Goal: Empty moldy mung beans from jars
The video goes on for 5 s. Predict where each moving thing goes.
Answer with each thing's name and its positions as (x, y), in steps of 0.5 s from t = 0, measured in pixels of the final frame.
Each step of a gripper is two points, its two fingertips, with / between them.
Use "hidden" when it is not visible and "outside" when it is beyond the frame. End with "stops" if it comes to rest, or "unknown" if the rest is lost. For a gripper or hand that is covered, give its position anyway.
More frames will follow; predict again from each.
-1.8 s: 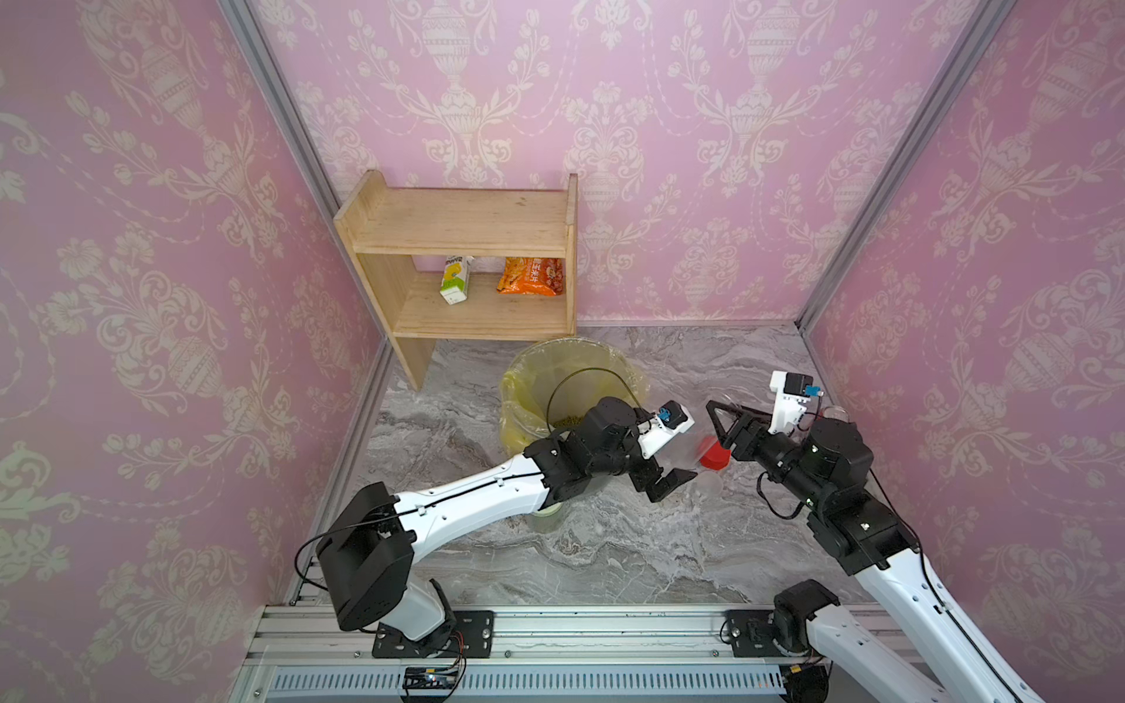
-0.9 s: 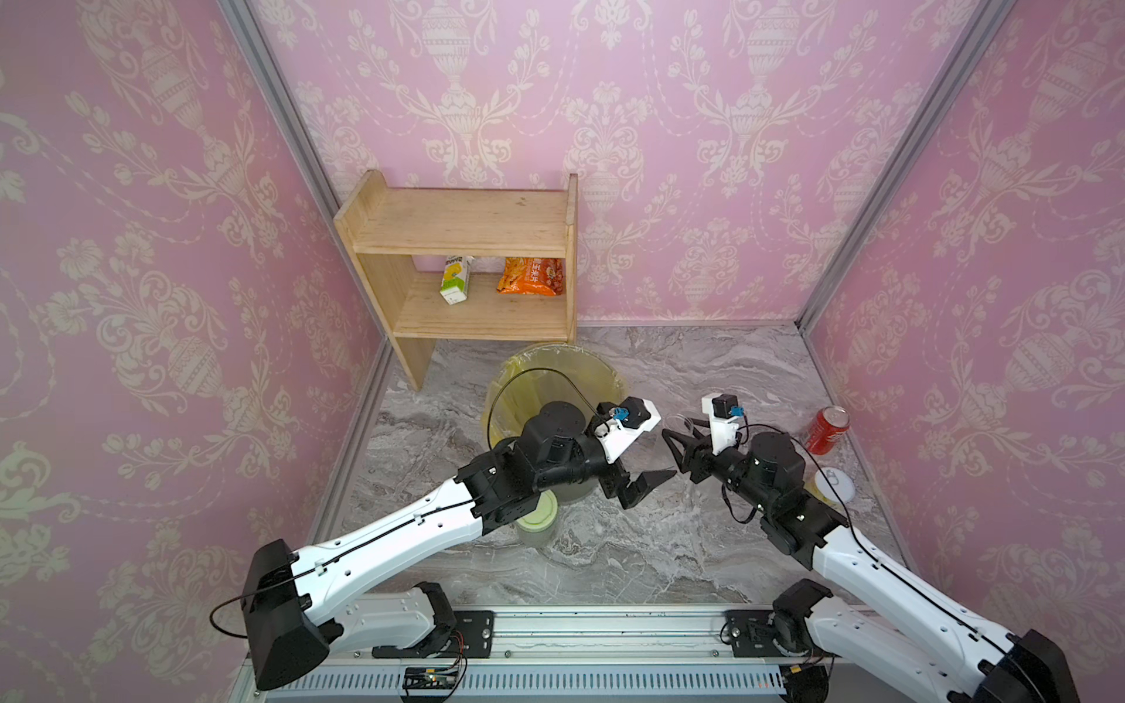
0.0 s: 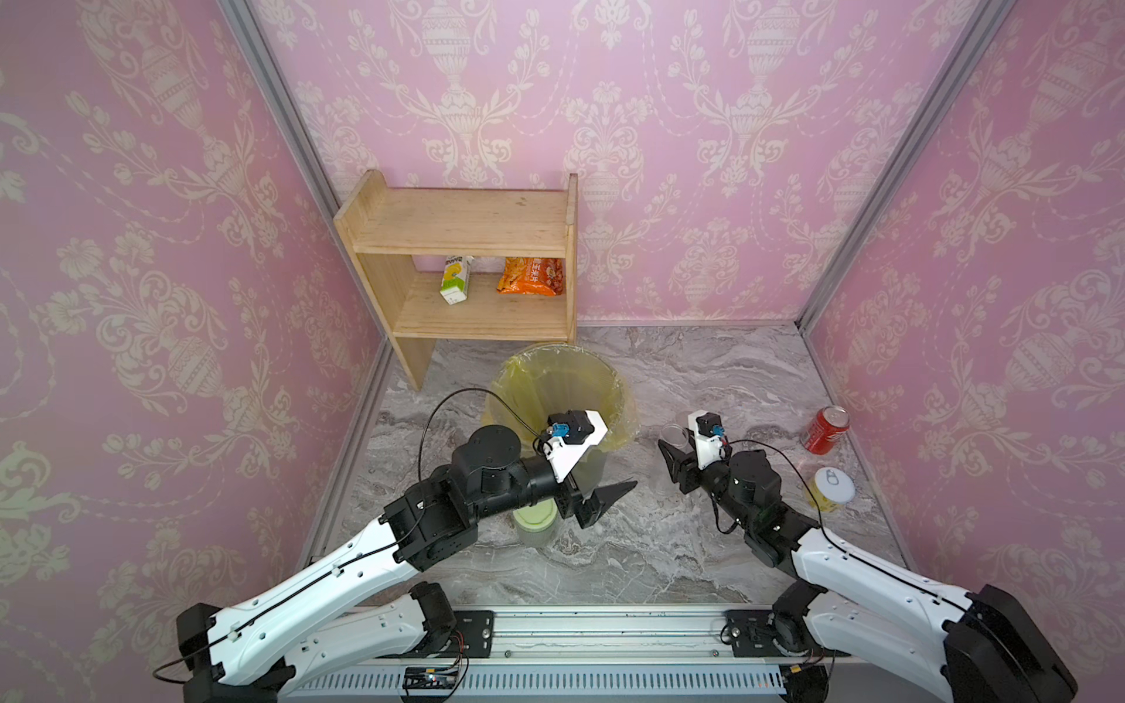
robot's left gripper: (604, 428)/(634, 483) (600, 429)/(632, 482) (596, 433)/(627, 486) (563, 450)/(599, 493) (514, 471)/(555, 504) (512, 495)/(549, 521) (523, 503)/(557, 527) (524, 500)/(561, 522) (514, 507)/(552, 528) stops
robot's right gripper: (659, 441)/(681, 431) (659, 446)/(684, 433) (659, 447)/(691, 430) (668, 450)/(704, 433) (681, 443)/(721, 430) (686, 443)/(726, 433) stops

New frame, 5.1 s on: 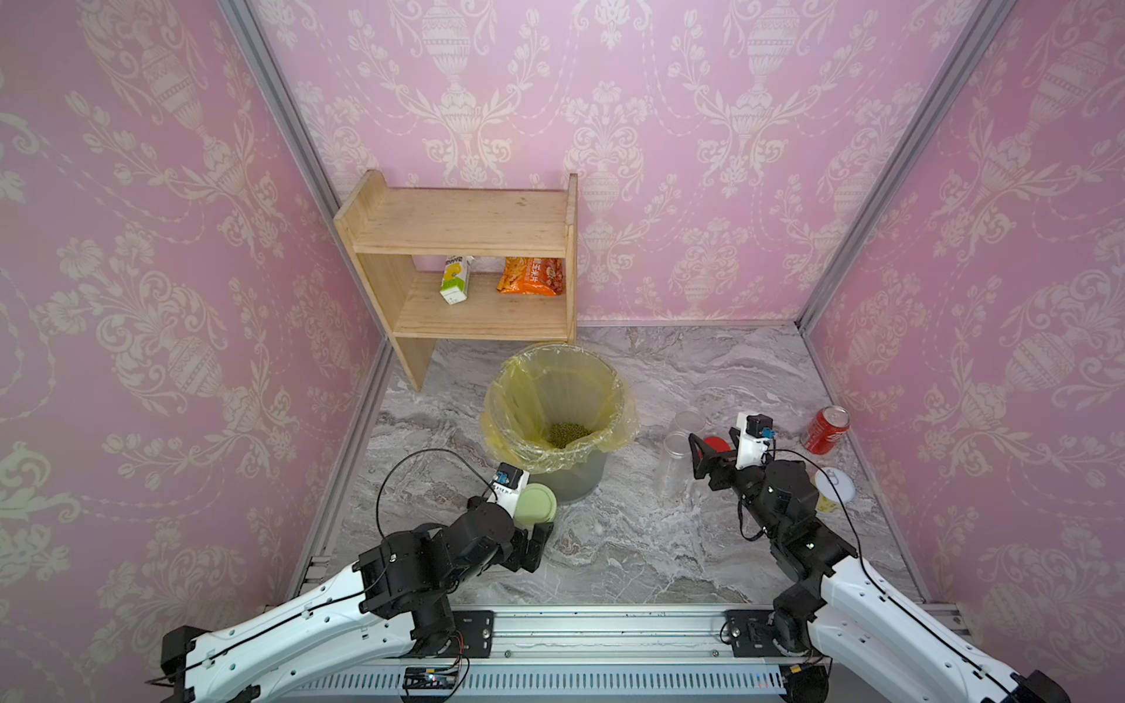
clear plastic jar with mung beans: (536, 520) (538, 519) (538, 517) (535, 517) (529, 518) (509, 517) (487, 510) (462, 484) (452, 449) (473, 416) (522, 395)
light green jar lid: (534, 504) (538, 503) (537, 502) (532, 502) (526, 504) (501, 505) (476, 497) (451, 473) (439, 434) (466, 394) (519, 370)
robot's left gripper: (508, 506)/(552, 527) (509, 499)/(554, 516) (521, 499)/(566, 514) (516, 501)/(554, 511) (507, 505)/(545, 514) (485, 506)/(524, 513) (459, 501)/(500, 505) (429, 479)/(474, 482) (415, 437)/(465, 444) (429, 385)/(486, 402) (494, 363)/(548, 389)
robot's right gripper: (690, 436)/(728, 431) (692, 435)/(731, 430) (692, 439)/(731, 436) (693, 440)/(733, 437) (691, 441)/(731, 437) (684, 433)/(723, 425) (687, 428)/(728, 418) (679, 405)/(718, 390) (618, 411)/(644, 374) (585, 410)/(603, 365) (582, 403)/(600, 354)

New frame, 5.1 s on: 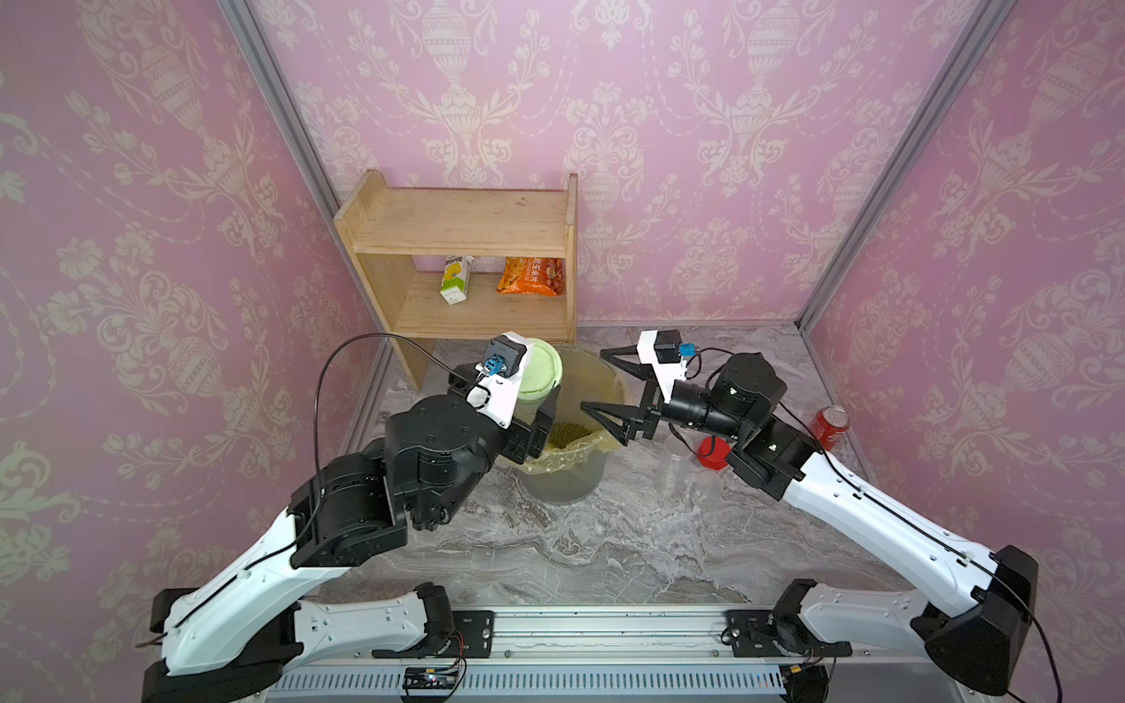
clear plastic jar with mung beans: (533, 394) (522, 361) (529, 331) (547, 317) (555, 310) (556, 305) (555, 301) (554, 303) (558, 307) (564, 308) (569, 311)
light green jar lid: (531, 369) (518, 338) (509, 307) (518, 294) (522, 288) (521, 285) (519, 280) (520, 282) (525, 284) (531, 285) (535, 287)
robot's left gripper: (505, 361)/(557, 388) (496, 339)/(544, 354) (488, 314)/(524, 310) (509, 302)/(536, 295) (514, 299)/(539, 290) (516, 295)/(538, 283) (512, 289)/(534, 277) (513, 290)/(533, 277) (516, 295)/(535, 282) (522, 297)/(541, 287) (527, 299)/(548, 290)
robot's right gripper: (582, 404)/(600, 354) (588, 401)/(607, 353) (592, 386)/(612, 341) (574, 365)/(599, 329) (557, 334)/(582, 300) (548, 322)/(573, 289) (540, 315)/(562, 283) (537, 319)/(555, 291) (541, 323)/(558, 296) (549, 325)/(566, 299) (553, 321)/(570, 298)

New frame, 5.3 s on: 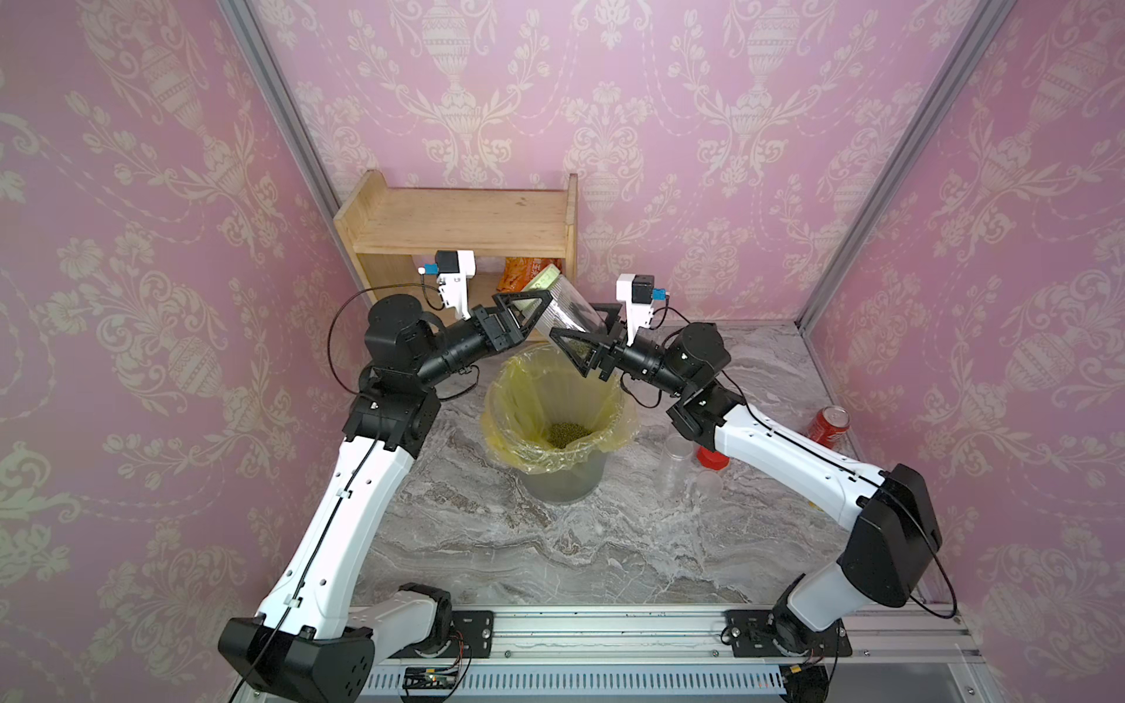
clear plastic jar with mung beans: (571, 313) (572, 315) (570, 316) (563, 315) (555, 315) (555, 316) (567, 323) (584, 320) (603, 314) stops
light green jar lid: (538, 288) (540, 289) (539, 290) (533, 290) (527, 290) (527, 289) (534, 292) (554, 288) (576, 281) (580, 282) (571, 289)
robot's left gripper: (528, 307)/(549, 296) (524, 306)/(548, 295) (517, 296)/(541, 286) (521, 295)/(540, 284) (510, 295)/(532, 279) (511, 295)/(536, 276) (520, 304)/(550, 285) (533, 316)/(569, 306) (535, 295)/(564, 297) (533, 288)/(558, 287) (545, 289)/(566, 284)
robot's right gripper: (553, 329)/(570, 306) (558, 333)/(574, 308) (559, 333)/(574, 309) (550, 335)/(564, 311) (532, 336)/(556, 311) (528, 335)/(560, 311) (541, 340)/(569, 315) (553, 338)/(573, 313) (591, 326)/(604, 311) (606, 323)/(609, 311) (593, 325)/(594, 314)

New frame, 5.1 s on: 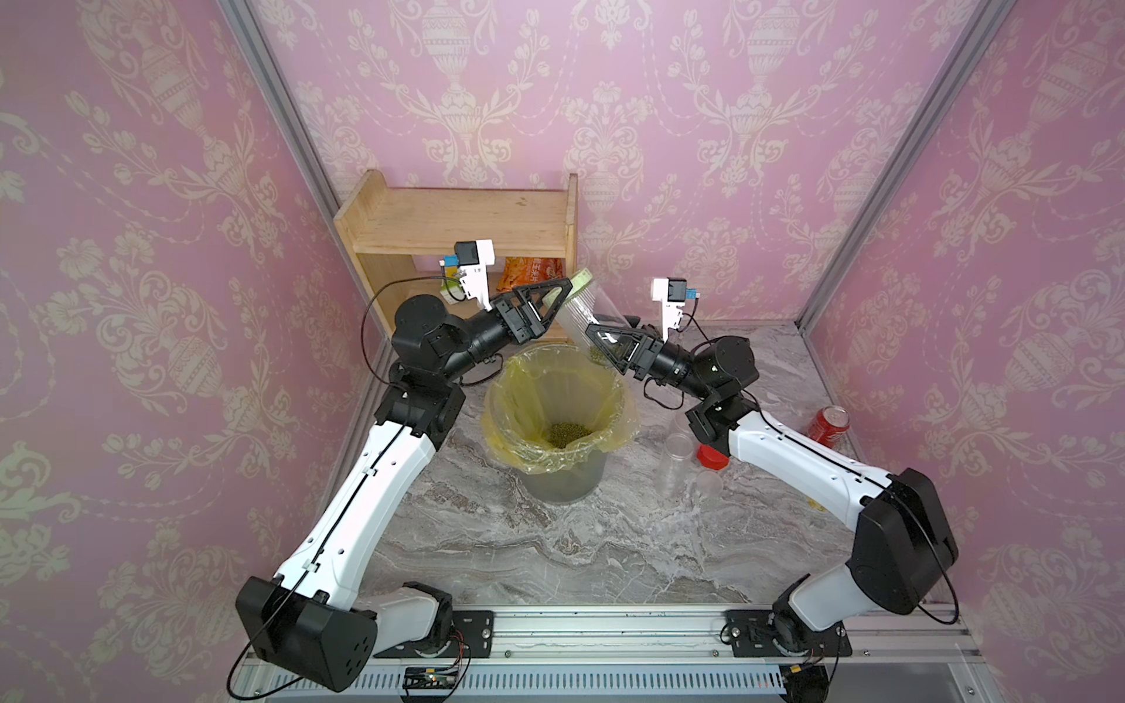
clear plastic jar with mung beans: (598, 318) (589, 316) (581, 318) (569, 319) (556, 317) (551, 314) (552, 318) (554, 325) (551, 343) (549, 362) (550, 372)
light green jar lid: (569, 290) (559, 292) (553, 292) (540, 291) (526, 286) (521, 282) (522, 286) (524, 290) stops
robot's left gripper: (547, 289)/(568, 283) (552, 284)/(570, 279) (549, 282)/(567, 275) (535, 286)/(556, 274) (517, 287)/(541, 269) (511, 287)/(538, 267) (513, 291)/(540, 272) (517, 298)/(543, 279) stops
robot's right gripper: (590, 327)/(591, 316) (580, 331)/(581, 319) (571, 330)/(578, 316) (549, 342)/(579, 316) (533, 342)/(568, 312) (529, 341)/(565, 309) (531, 346)/(567, 313) (536, 353)/(570, 318) (541, 358)/(573, 322) (535, 394)/(556, 349) (541, 400)/(557, 348)

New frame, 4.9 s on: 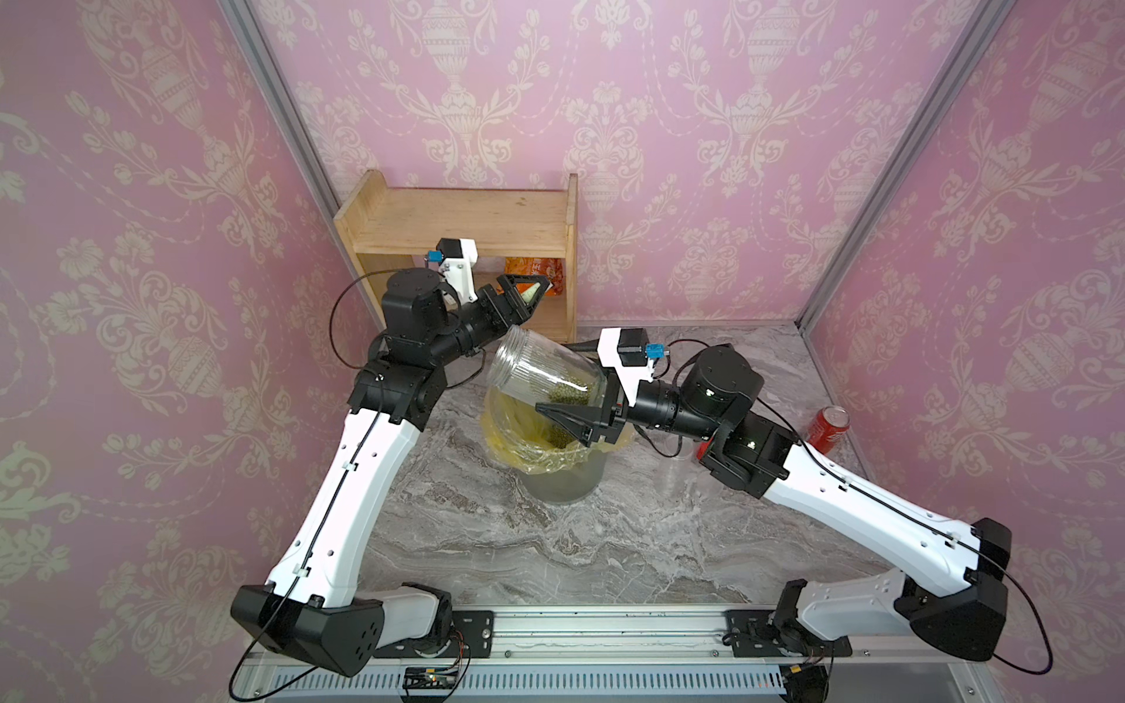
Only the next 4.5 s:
clear plastic jar with mung beans: (547, 376) (565, 358) (584, 339) (585, 339) (575, 350) (577, 360) (580, 367) (590, 377) (593, 387) (582, 383)
light green jar lid: (529, 292) hidden hidden hidden hidden (457, 464) stops
robot's left gripper: (522, 299)/(545, 281) (466, 322)/(495, 305) (420, 399)/(458, 384) (422, 437)/(456, 419) (424, 442)/(458, 425) (423, 450)/(464, 430) (418, 438)/(460, 417) (431, 436)/(473, 419) (425, 403)/(471, 389) (431, 404)/(476, 391)
robot's right gripper: (539, 402)/(555, 350) (556, 377)/(576, 332) (570, 362)/(591, 325) (574, 360)/(594, 326) (564, 369)/(584, 341) (567, 377)/(586, 353) (570, 384)/(591, 361) (583, 394)/(604, 372) (587, 406)/(611, 387) (576, 397)/(605, 380)

